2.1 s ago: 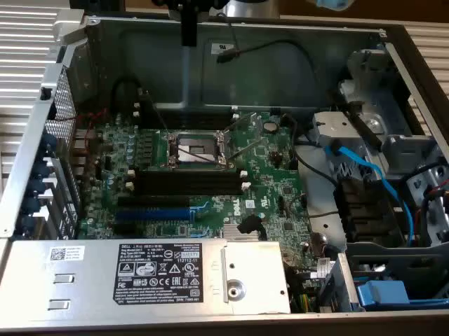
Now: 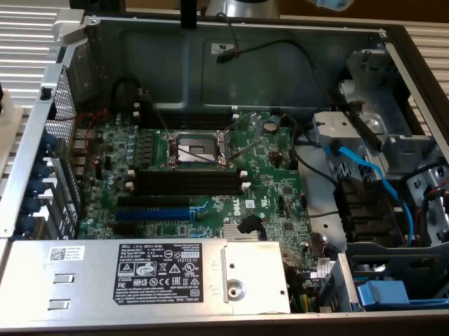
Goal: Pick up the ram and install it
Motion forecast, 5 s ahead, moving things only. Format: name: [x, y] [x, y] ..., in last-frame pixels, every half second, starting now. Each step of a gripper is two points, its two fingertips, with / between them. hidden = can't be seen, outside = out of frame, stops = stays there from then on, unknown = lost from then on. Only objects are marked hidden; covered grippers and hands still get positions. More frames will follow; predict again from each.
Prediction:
gripper: [190, 24]/[190, 24] [173, 8]/[173, 8] [153, 5]/[153, 5] [135, 4]/[135, 4] [132, 10]/[132, 10] [119, 10]/[119, 10] [103, 9]/[103, 9] [78, 9]/[77, 9] [52, 8]/[51, 8] [45, 8]/[45, 8] [37, 8]/[37, 8]

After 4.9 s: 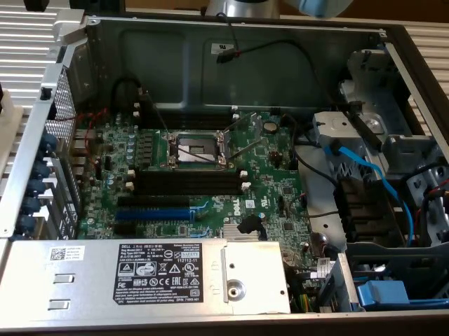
gripper: [40, 7]/[40, 7] [23, 8]/[23, 8] [0, 10]/[0, 10] outside outside outside outside outside outside outside outside

